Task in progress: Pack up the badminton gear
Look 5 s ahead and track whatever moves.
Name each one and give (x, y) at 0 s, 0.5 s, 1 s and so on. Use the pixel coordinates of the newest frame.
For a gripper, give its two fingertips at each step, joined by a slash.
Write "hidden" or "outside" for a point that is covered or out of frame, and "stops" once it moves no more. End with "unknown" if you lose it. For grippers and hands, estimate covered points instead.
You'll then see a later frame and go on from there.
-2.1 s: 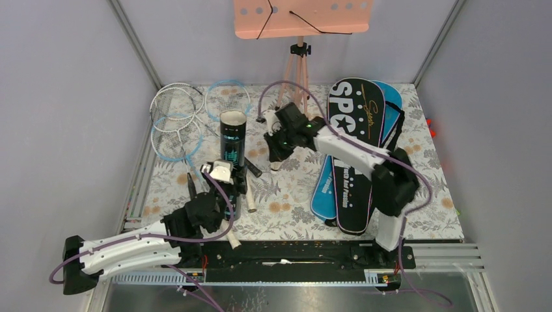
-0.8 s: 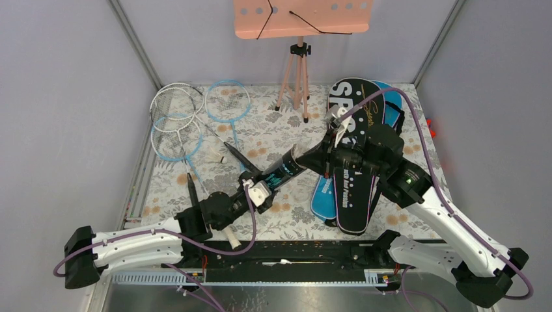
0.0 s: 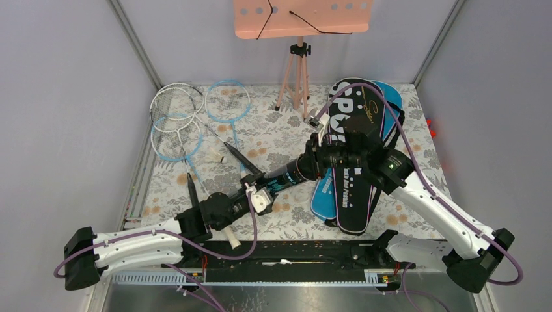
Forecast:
black shuttlecock tube: (283, 178) (280, 177) (285, 183) (289, 188) (291, 192) (293, 186) (310, 158) (311, 165) (311, 165) (313, 161) (317, 153)
white shuttlecock: hidden (304, 163) (306, 166) (308, 169) (309, 170) (307, 158) (310, 127) (305, 132) (304, 132) (306, 129) (306, 127)
white shuttlecock: (216, 158) (216, 158) (216, 158) (216, 158) (216, 158) (216, 158) hidden (216, 158) (217, 157) (219, 147) (233, 123)
robot's left gripper: (267, 175)/(278, 192) (269, 173)/(280, 191) (272, 170)/(285, 187) (286, 186)/(292, 207) (292, 188)/(298, 210) (284, 179)/(296, 207) (218, 143)/(243, 141) (197, 143)/(212, 133) (211, 148)/(215, 145) (213, 139)/(213, 138) (226, 110)/(227, 110)
robot's right gripper: (287, 173)/(289, 170) (322, 176)/(337, 150) (299, 192)/(306, 164) (285, 202)/(281, 173) (282, 207)/(275, 181) (280, 198)/(278, 176) (294, 160)/(307, 144) (294, 167)/(307, 151) (294, 167)/(306, 151) (294, 167)/(306, 151) (302, 150)/(317, 132)

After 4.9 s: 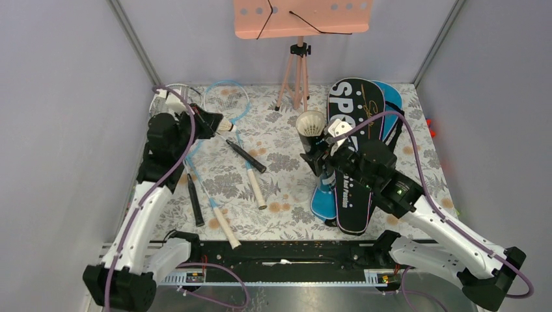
black shuttlecock tube: (318, 151) (313, 157) (311, 160) (312, 161) (313, 164) (313, 166) (311, 166) (310, 167) (311, 166) (325, 161) (342, 159)
white shuttlecock: (310, 123) (296, 138) (290, 140) hidden hidden hidden hidden hidden hidden hidden hidden
white shuttlecock: (224, 125) (254, 120) (280, 127) (287, 128) (293, 137) (297, 145) (294, 145) (292, 149) (295, 146) (320, 132) (352, 123)
robot's left gripper: (221, 114)/(221, 114) (249, 114)/(250, 115) (278, 127)/(279, 128) (292, 132)/(292, 133) (299, 141)/(300, 144) (295, 138)/(300, 154) (276, 115)/(294, 142) (275, 115)/(294, 142) (285, 117)/(301, 145) (256, 109)/(279, 138) (267, 145)/(290, 159)
robot's right gripper: (301, 153)/(316, 136) (302, 158)/(314, 139) (297, 162)/(308, 143) (296, 166)/(307, 147) (295, 169)/(306, 150) (292, 173)/(302, 153) (291, 173)/(301, 154) (291, 177)/(299, 157) (291, 176)/(299, 156) (309, 157)/(326, 145) (329, 148)/(349, 143)

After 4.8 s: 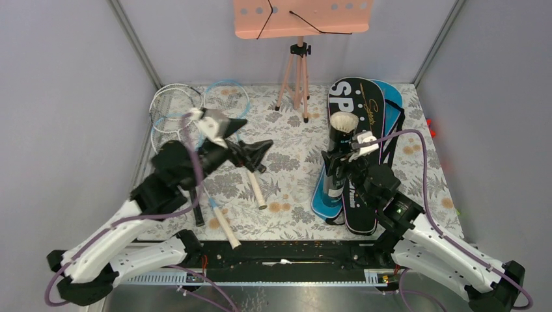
black shuttlecock tube: (338, 159) (348, 159) (348, 159) (348, 159) (348, 159) (325, 155) (300, 152) (287, 158) stops
white shuttlecock: (344, 122) (363, 124) (364, 124) (364, 123) (363, 122) (327, 123) (293, 127) (273, 145) (274, 150) stops
clear plastic tube lid: (298, 190) (298, 190) (298, 190) (298, 190) (298, 189) (265, 144) (245, 109) (261, 122) (274, 137) (274, 144) (275, 147)
robot's left gripper: (249, 120)/(274, 140) (276, 156)/(297, 167) (285, 179)/(299, 184) (291, 188)/(299, 192) (296, 189)/(297, 189) (265, 144)/(266, 144) (227, 99)/(228, 99) (257, 111)/(258, 111) (269, 126)/(270, 127) (268, 133)/(268, 133) (270, 134)/(271, 135)
robot's right gripper: (323, 151)/(342, 143) (334, 149)/(353, 145) (334, 150)/(354, 146) (334, 148)/(354, 145) (334, 148)/(354, 145) (321, 152)/(340, 144) (279, 156)/(290, 137) (270, 166)/(276, 145) stops

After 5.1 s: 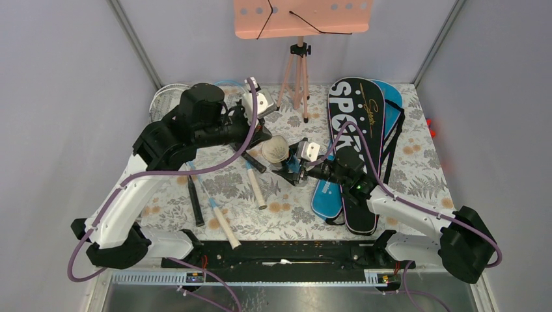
black shuttlecock tube: (289, 160) (289, 160) (289, 160) (290, 160) (291, 160) (293, 160) (297, 158) (298, 158) (300, 154) (304, 149) (301, 149)
white shuttlecock: (275, 149) (276, 149) (276, 150) (278, 150) (282, 151) (286, 150) (292, 147) (293, 146) hidden hidden hidden
clear plastic tube lid: (275, 147) (275, 148) (276, 148) (277, 148) (281, 149) (285, 148) (291, 145) (292, 144) (300, 126) (311, 101) (309, 94)
robot's left gripper: (271, 134)/(271, 135) (269, 130)/(273, 138) (264, 121)/(276, 140) (267, 118)/(282, 141) (274, 118)/(287, 143) (277, 114)/(292, 139) (281, 110)/(296, 135) (280, 107)/(297, 136) (235, 95)/(266, 117) (209, 118)/(243, 123) (208, 133)/(234, 127)
robot's right gripper: (272, 169)/(279, 149) (272, 169)/(279, 149) (273, 169)/(279, 149) (274, 169)/(280, 149) (275, 170)/(281, 149) (276, 169)/(283, 149) (279, 167)/(287, 147) (280, 166)/(288, 147) (280, 163)/(290, 145) (291, 131)/(307, 125) (288, 127)/(301, 130)

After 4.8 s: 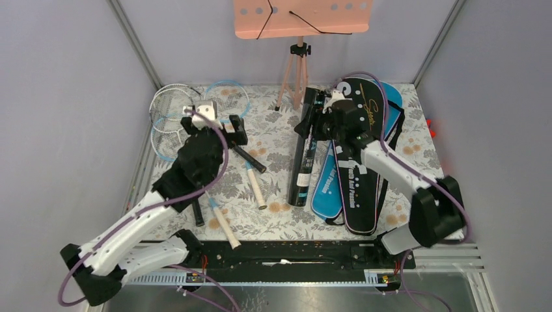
black shuttlecock tube: (306, 147) (295, 151) (284, 155) (277, 158) stops
clear plastic tube lid: (316, 90) (302, 98) (288, 107) (279, 112) stops
black racket bag: (359, 153) (358, 153) (357, 153) (355, 153) (350, 153) (345, 153) (337, 156) (323, 165) (320, 175) (317, 179) (316, 182)
robot's left gripper: (212, 120)/(242, 119) (205, 146)/(229, 137) (208, 149)/(232, 140) (213, 152)/(236, 145) (216, 153)/(239, 146) (218, 153)/(241, 147) (220, 152)/(242, 147) (247, 151)/(265, 147) (274, 143)/(289, 142) (291, 143)/(303, 143) (301, 146)/(302, 146)
robot's right gripper: (295, 129)/(310, 129) (287, 129)/(302, 134) (308, 120)/(328, 126) (371, 150)/(384, 168) (368, 157)/(368, 158) (373, 151)/(373, 151) (340, 151)/(340, 151) (313, 169)/(313, 169) (305, 181)/(305, 181) (303, 185)/(303, 185) (304, 186)/(306, 184)

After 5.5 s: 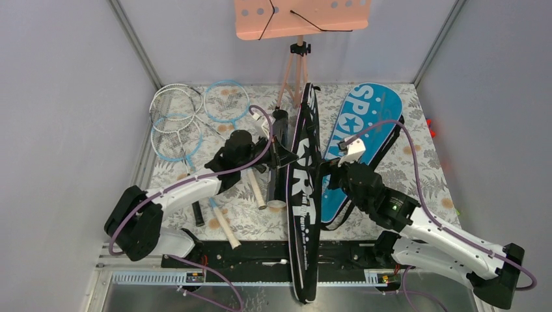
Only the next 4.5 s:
black racket bag: (304, 191) (300, 194) (298, 196) (296, 197) (294, 198) (293, 200) (293, 201) (294, 199) stops
robot's left gripper: (297, 156)/(298, 156) (295, 158)/(295, 158) (293, 161)/(294, 161) (289, 162)/(290, 162) (285, 160)/(289, 161) (281, 158)/(292, 162) (286, 169)/(287, 169) (289, 164)/(290, 164) (290, 159)/(291, 160) (290, 157)/(291, 157)
robot's right gripper: (309, 168)/(333, 161) (299, 145)/(324, 141) (293, 143)/(316, 140) (287, 141)/(303, 139) (303, 143)/(303, 143) (307, 144)/(307, 144) (310, 144)/(311, 144) (293, 156)/(313, 151) (298, 171)/(317, 164) (288, 179)/(309, 173)

